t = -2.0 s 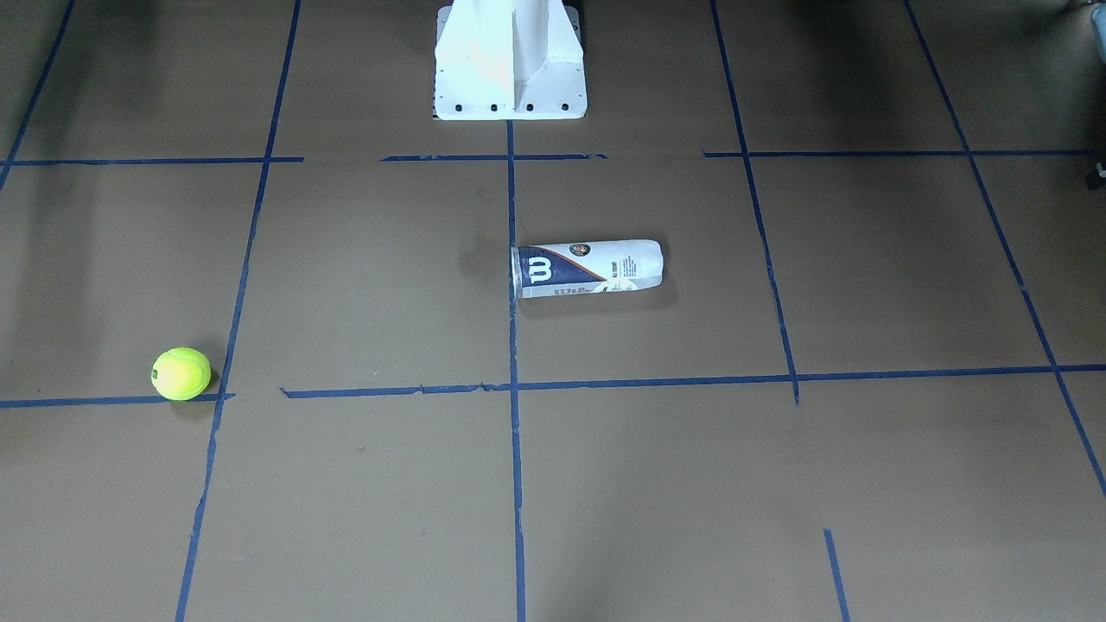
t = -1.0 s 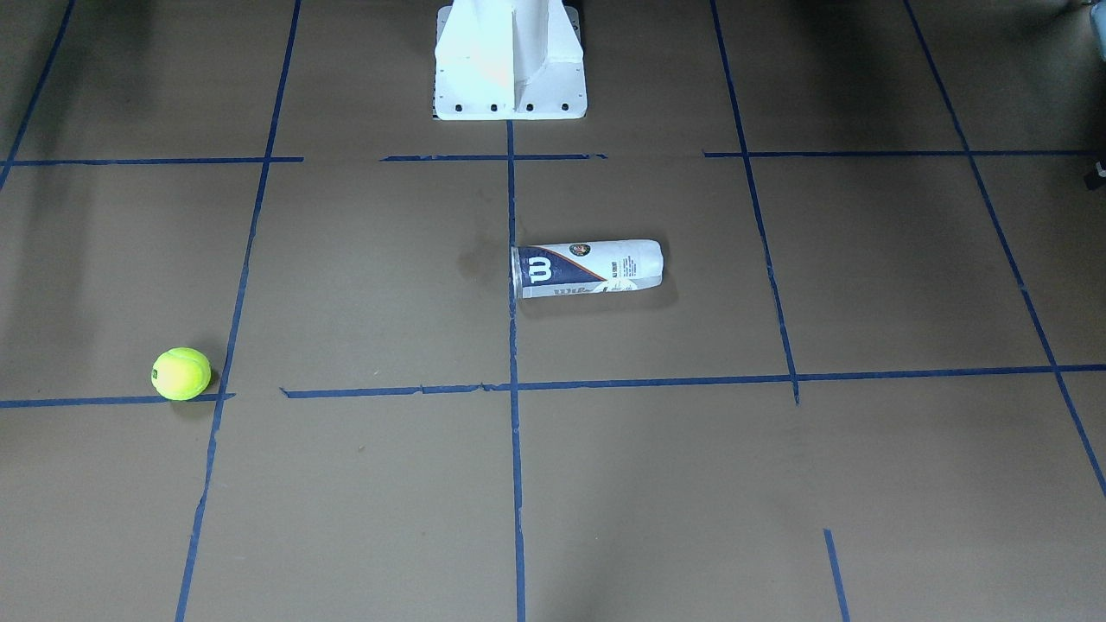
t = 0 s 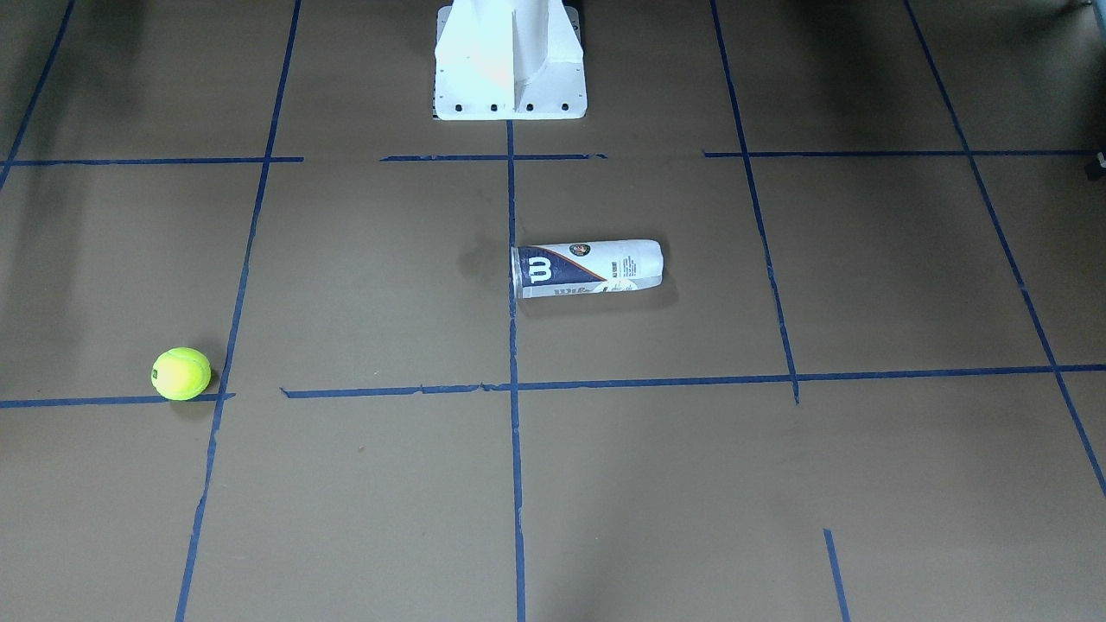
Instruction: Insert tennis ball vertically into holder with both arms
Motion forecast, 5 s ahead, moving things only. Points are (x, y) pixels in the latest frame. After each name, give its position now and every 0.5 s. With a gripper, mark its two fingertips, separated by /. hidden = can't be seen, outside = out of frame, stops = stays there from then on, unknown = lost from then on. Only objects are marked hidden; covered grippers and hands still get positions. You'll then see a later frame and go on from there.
robot's left gripper: outside/(1094, 175) outside/(1093, 176) outside/(1059, 180) (989, 239)/(931, 201) (815, 264)/(767, 209) (661, 249)/(627, 196) (587, 241)/(565, 190) (556, 269)/(540, 218) (543, 279)/(533, 230) (532, 278)/(527, 232) (533, 287)/(530, 243)

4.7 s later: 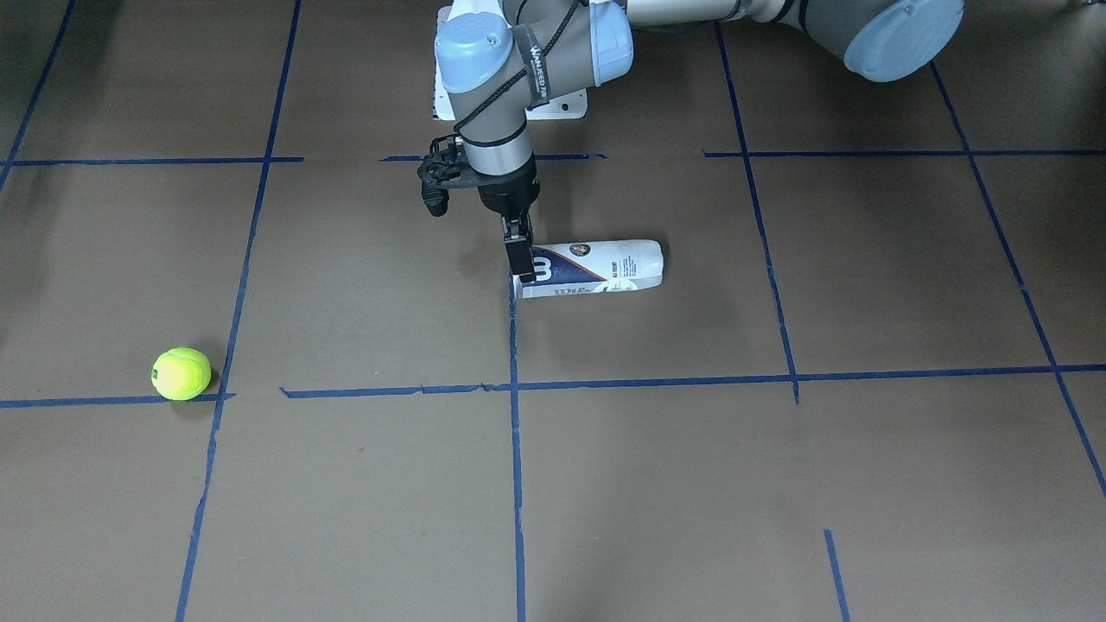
clear tennis ball can: (588, 268) (588, 268) (588, 269) (588, 269) (588, 269) (588, 268) (588, 268) (588, 269) (553, 247) (512, 225) (494, 213)
robot's left gripper: (531, 283)/(527, 238) (534, 286)/(530, 242) (533, 289)/(530, 245) (538, 299)/(535, 256) (543, 302)/(539, 260) (542, 301)/(539, 260) (544, 303)/(541, 262) (543, 300)/(541, 268) (515, 276)/(513, 244) (472, 245)/(463, 213) (447, 204)/(428, 166)

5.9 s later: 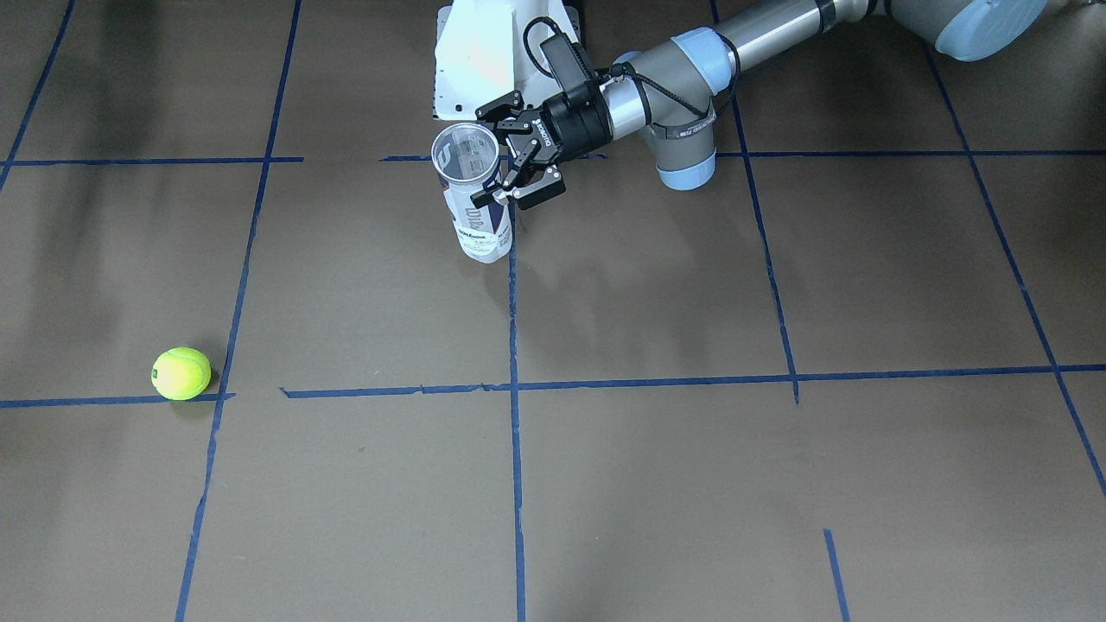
clear tennis ball can: (473, 194) (487, 210) (496, 221) stops
yellow tennis ball: (181, 373) (181, 373) (181, 373) (181, 373) (181, 373) (181, 373) (181, 373) (181, 373) (184, 371) (189, 367) (265, 311)
robot's left gripper: (469, 202)/(450, 159) (487, 225)/(467, 183) (495, 231)/(476, 189) (495, 229)/(477, 186) stops
robot's right gripper: outside (17, 286)/outside (72, 306)/(3, 323) (92, 317)/(24, 333) (108, 325)/(40, 339) (130, 334)/(61, 348) (180, 353)/(113, 366) (210, 371)/(143, 384) (223, 375)/(159, 387) (217, 382)/(169, 391) (279, 324)/(233, 335)

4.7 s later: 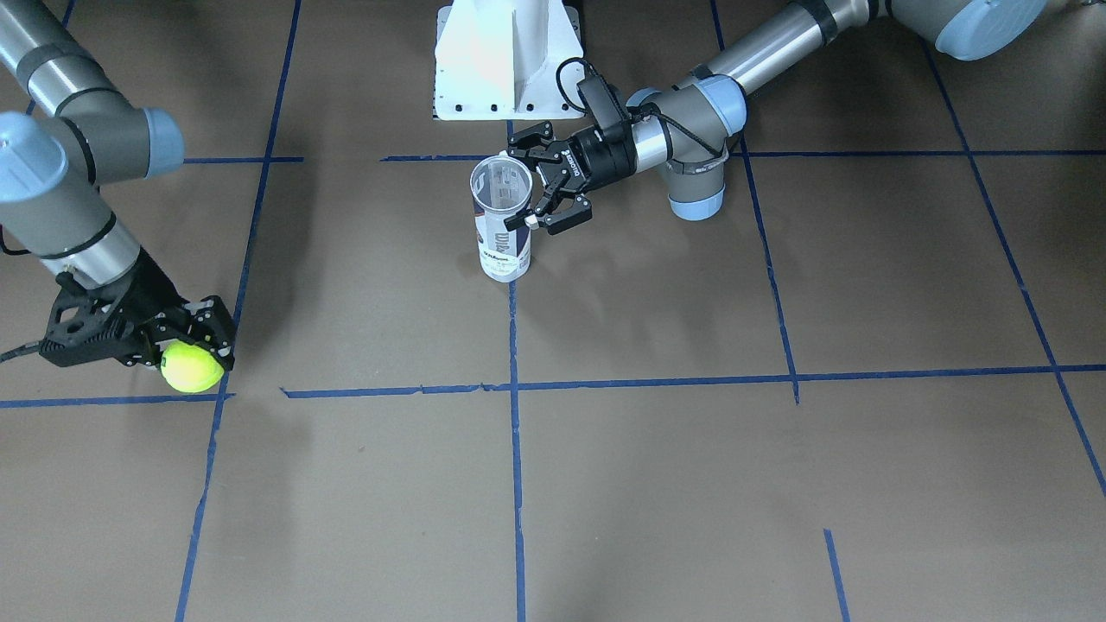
yellow tennis ball: (192, 365) (328, 265) (430, 193) (455, 181) (481, 169) (493, 184) (496, 217) (499, 249) stops
robot's right gripper: (232, 369)/(184, 379) (347, 266)/(301, 279) (486, 192)/(437, 206) (518, 180)/(471, 193) (524, 174)/(478, 187) (537, 166)/(473, 180) (499, 184)/(433, 195) (365, 252)/(297, 256) (261, 305)/(188, 305) (149, 371)/(67, 371) (23, 425)/outside

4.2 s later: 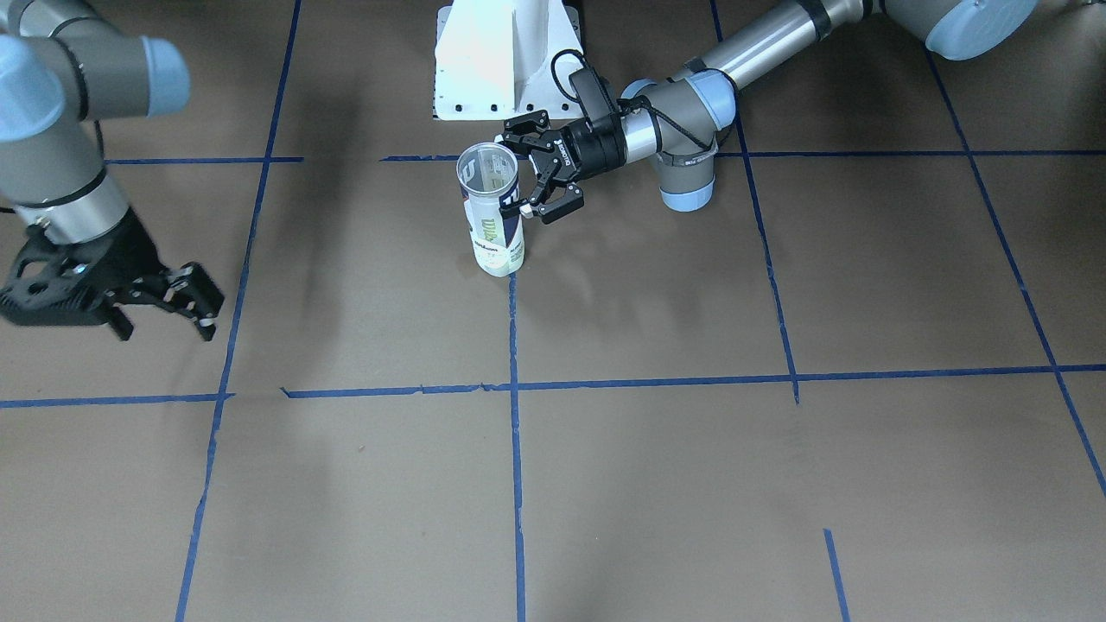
robot's right gripper: (214, 336)/(137, 335) (99, 397)/(13, 399) outside outside outside outside outside outside (36, 435)/outside (276, 270)/(226, 275) (435, 194)/(386, 199)

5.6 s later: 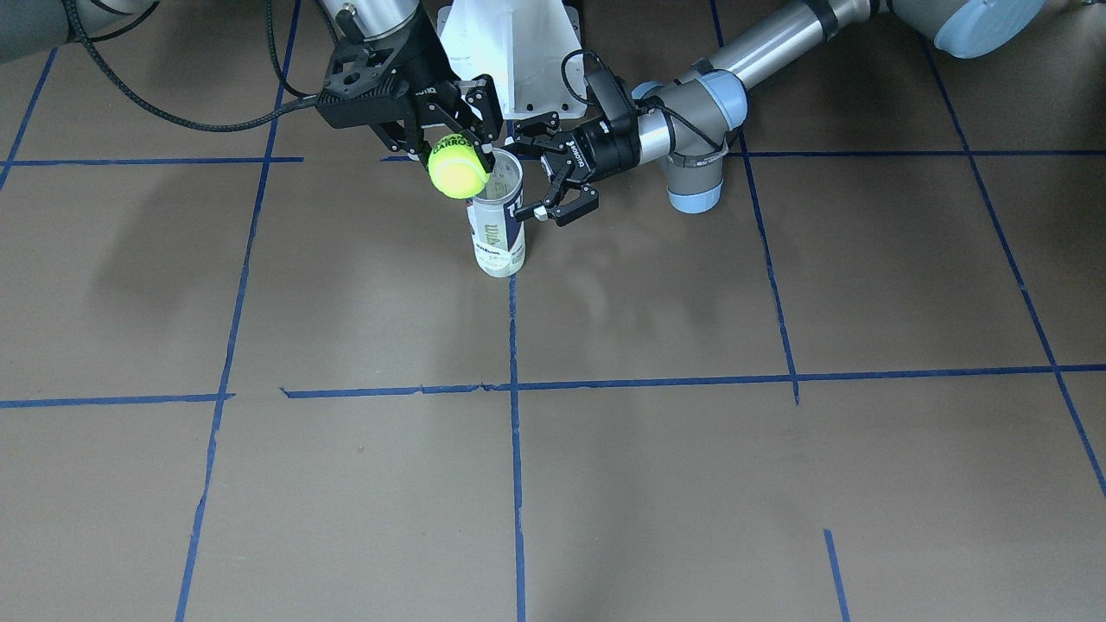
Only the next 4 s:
yellow tennis ball: (460, 168) (473, 189) (486, 210) (496, 225) stops
robot's left gripper: (512, 217)/(488, 165) (511, 217)/(487, 163) (512, 217)/(488, 162) (521, 208)/(496, 153) (555, 194)/(529, 139) (620, 233)/(584, 180) (721, 302)/(669, 252) (905, 380)/(829, 347) (1072, 387)/(989, 375)
robot's right gripper: (492, 169)/(443, 175) (509, 159)/(461, 164) (525, 154)/(466, 158) (530, 148)/(463, 153) (437, 186)/(366, 190) (249, 260)/(169, 260) (87, 312)/outside outside outside

